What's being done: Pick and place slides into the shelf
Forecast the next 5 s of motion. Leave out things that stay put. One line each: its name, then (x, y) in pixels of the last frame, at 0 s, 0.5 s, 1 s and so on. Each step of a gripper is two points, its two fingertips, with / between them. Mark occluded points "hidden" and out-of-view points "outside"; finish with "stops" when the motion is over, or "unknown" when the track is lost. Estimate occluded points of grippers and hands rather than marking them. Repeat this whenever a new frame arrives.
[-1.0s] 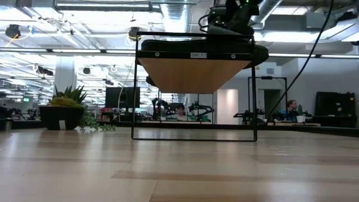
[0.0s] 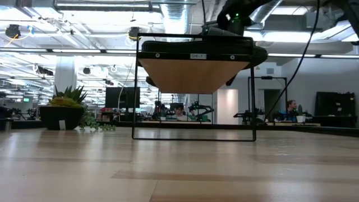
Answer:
robot's left gripper: outside outside outside outside outside outside outside (86, 13)/outside (96, 38)/(92, 23) (96, 56)/(96, 43) (98, 67)/(100, 55)
robot's right gripper: (229, 85)/(229, 85) (220, 76)/(220, 76) (230, 75)/(230, 75) (214, 27)/(214, 27) outside outside outside outside (277, 26)/(277, 26) (276, 40)/(276, 40) (276, 41)/(276, 41)

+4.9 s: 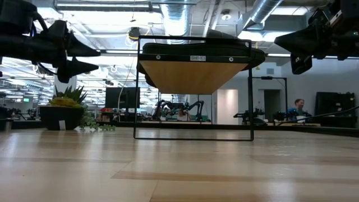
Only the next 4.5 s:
robot's right gripper: (276, 41)/(276, 41) (276, 45)/(276, 45) (277, 62)/(277, 62) (276, 54)/(276, 54) stops

